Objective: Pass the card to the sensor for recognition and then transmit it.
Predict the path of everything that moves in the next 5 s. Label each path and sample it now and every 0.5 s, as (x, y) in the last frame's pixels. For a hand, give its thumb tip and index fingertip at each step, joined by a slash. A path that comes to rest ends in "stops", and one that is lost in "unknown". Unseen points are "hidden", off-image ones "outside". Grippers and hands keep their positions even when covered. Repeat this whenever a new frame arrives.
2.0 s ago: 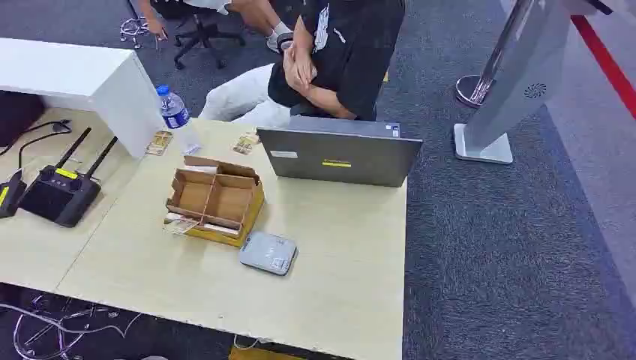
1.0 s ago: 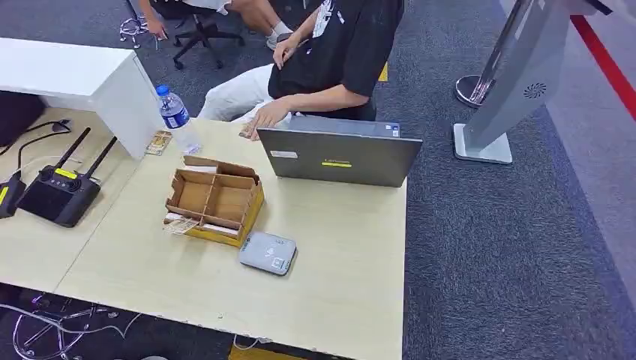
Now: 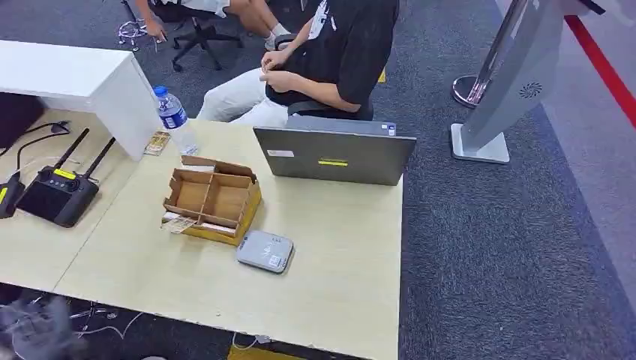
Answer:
tan printed card: (265, 73) (265, 77) (243, 83) (205, 89) (188, 112) (187, 142) (252, 200) (268, 217) (259, 233) (249, 240) (250, 228)
left robot hand: (87, 333)/(60, 299) outside outside (170, 131)/(132, 58) (174, 135)/(156, 95) (190, 150)/(188, 137) (249, 206)/(249, 194) (264, 223)/(265, 210) (257, 237)/(260, 226) (251, 244)/(255, 232) (255, 231)/(257, 219)
left hand of person in black shirt: (268, 66)/(263, 72) (271, 68)/(264, 74) (248, 72)/(239, 78) (208, 78)/(197, 84) (194, 102)/(184, 103) (196, 114)/(185, 112) (255, 79)/(240, 82) (266, 66)/(255, 72) (268, 63)/(258, 69) (264, 62)/(252, 65) (258, 68)/(247, 73)
right hand of person in black shirt: (264, 74)/(260, 79) (264, 73)/(260, 84) (255, 79)/(251, 91) (240, 91)/(237, 98) (241, 88)/(236, 96) (242, 85)/(236, 93) (245, 78)/(238, 89) (256, 69)/(250, 77) (265, 65)/(259, 76) (264, 63)/(258, 72) (263, 61)/(255, 70)

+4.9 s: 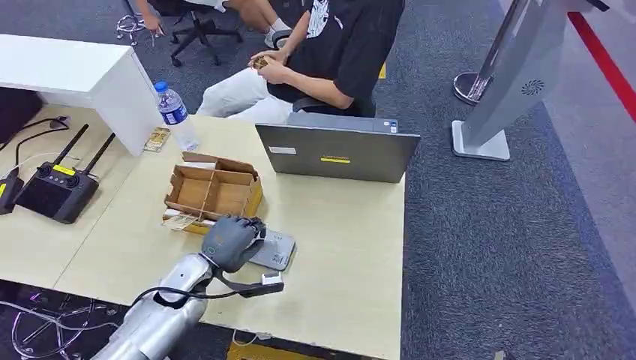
tan printed card: (255, 240) (226, 181) (209, 143) (236, 141) (255, 141) stops
left robot hand: (260, 243)/(263, 231) (232, 184)/(231, 172) (214, 146)/(211, 135) (216, 157)/(203, 117) (220, 175)/(201, 113) (186, 231)/(189, 177) (179, 244)/(186, 192) (180, 245)/(185, 194) (181, 246)/(185, 196) (177, 237)/(178, 206) (176, 221)/(177, 208)
left hand of person in black shirt: (264, 60)/(250, 64) (233, 99)/(234, 111) (211, 127)/(220, 138) (241, 125)/(237, 134) (273, 100)/(264, 107) (255, 73)/(244, 78) (248, 77)/(238, 87) stops
right hand of person in black shirt: (264, 59)/(256, 68) (259, 70)/(251, 79) (256, 77)/(248, 85) (253, 71)/(246, 81) (251, 67)/(243, 80) (244, 79)/(240, 91) stops

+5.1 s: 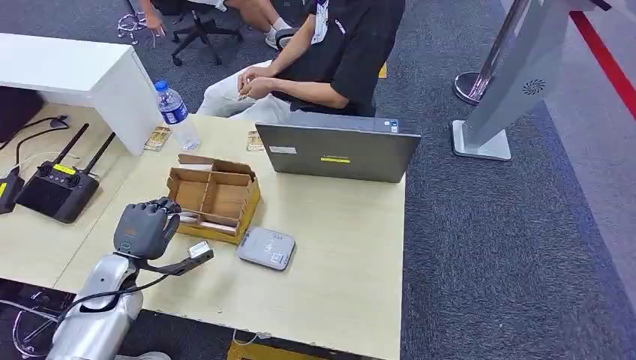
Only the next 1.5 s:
tan printed card: (182, 215) (171, 140) (171, 107) (249, 113)
left robot hand: (176, 218)/(177, 208) (170, 144)/(169, 133) (163, 114)/(162, 103) (155, 140)/(101, 84)
left hand of person in black shirt: (249, 77)/(240, 88) (237, 89)/(207, 82) (189, 118)/(161, 100) (254, 101)/(247, 109)

